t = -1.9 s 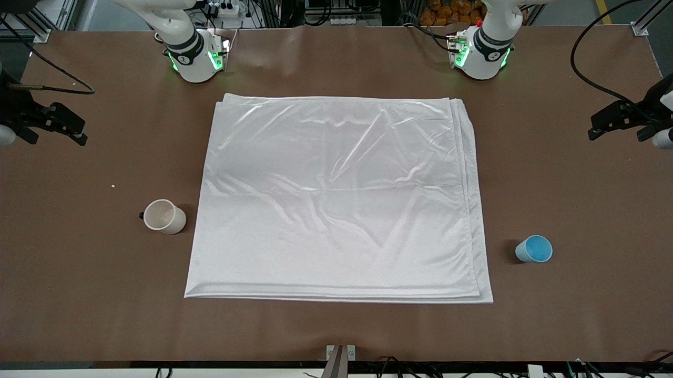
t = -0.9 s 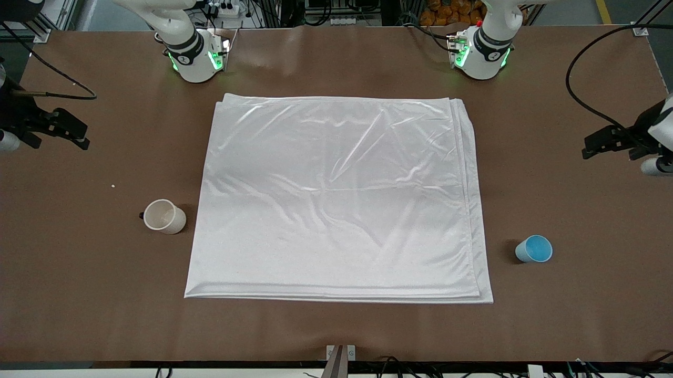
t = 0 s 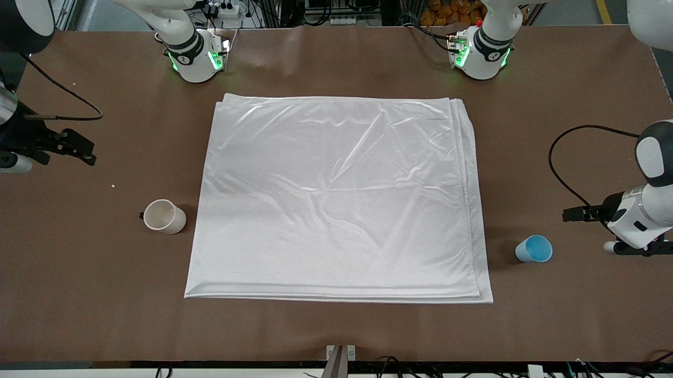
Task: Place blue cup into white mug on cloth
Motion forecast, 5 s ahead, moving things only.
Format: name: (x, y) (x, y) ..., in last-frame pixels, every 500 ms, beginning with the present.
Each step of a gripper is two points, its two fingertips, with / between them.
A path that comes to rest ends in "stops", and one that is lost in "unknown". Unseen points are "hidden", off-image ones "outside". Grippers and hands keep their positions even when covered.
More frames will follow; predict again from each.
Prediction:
white mug: (164, 216) (164, 216) (164, 216) (164, 216) (164, 216) (164, 216) (164, 217) (162, 221) (170, 220) (214, 213) (280, 196)
blue cup: (534, 249) (534, 249) (534, 249) (534, 249) (534, 249) (539, 253) (545, 249) (543, 244) (533, 239) (519, 234) (496, 229)
robot's left gripper: (565, 219)/(600, 218) (552, 236)/(585, 235) (543, 252)/(574, 251) (538, 251)/(568, 251) (542, 252)/(557, 252) (550, 254)/(552, 254) (559, 253)/(560, 253) (558, 244)/(560, 244) (546, 240)/(547, 240) (532, 234)/(533, 234) (507, 228)/(508, 228)
robot's right gripper: (50, 161)/(92, 162) (63, 192)/(103, 183) (74, 210)/(107, 189) (97, 221)/(118, 195) (115, 231)/(128, 202) (127, 234)/(134, 205) (139, 228)/(144, 211) (142, 225)/(143, 220) (149, 227)/(149, 221) (195, 219)/(196, 213) (257, 198)/(259, 192)

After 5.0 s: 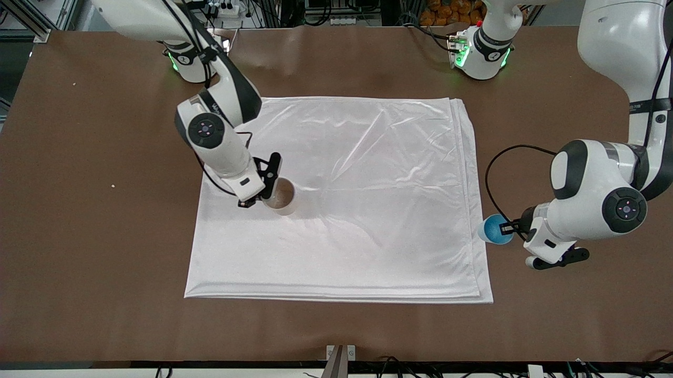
white mug: (280, 196) (310, 196) (327, 195) stops
blue cup: (496, 229) (463, 218) (426, 203) (398, 191) (374, 187) (352, 186) (335, 186) (331, 188) stops
robot's left gripper: (507, 228)/(508, 228) (470, 219)/(472, 218) (436, 199)/(437, 199) (407, 186)/(408, 185) (384, 181)/(385, 180) (358, 177)/(359, 176) (342, 176)/(343, 175) (337, 182)/(338, 181) (339, 187)/(340, 186) (329, 194)/(348, 181) (360, 217)/(386, 201)
robot's right gripper: (257, 198)/(259, 192) (294, 197)/(296, 191) (308, 196)/(309, 191) (305, 208)/(310, 188) (275, 212)/(286, 186) (213, 212)/(237, 185) (129, 199)/(166, 176) (40, 174)/(90, 157) (25, 167)/(74, 158) (50, 153)/(92, 158) (54, 154)/(94, 161)

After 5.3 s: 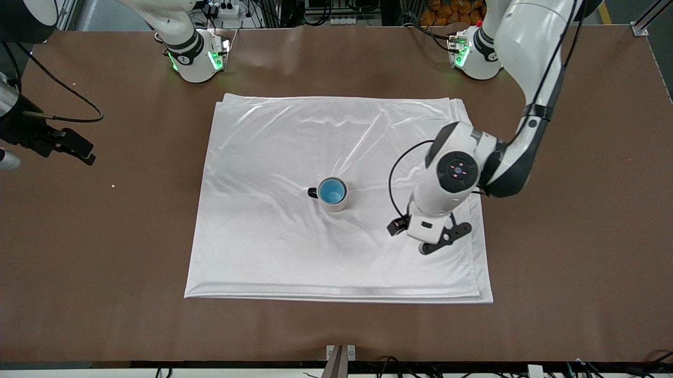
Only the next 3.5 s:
robot's left gripper: (397, 231)/(424, 217) (478, 249)/(509, 238) (523, 231)/(558, 228) (565, 174)/(606, 172) (582, 139)/(628, 137) (598, 128)/(646, 130) (605, 119)/(653, 120) (602, 123)/(649, 124)

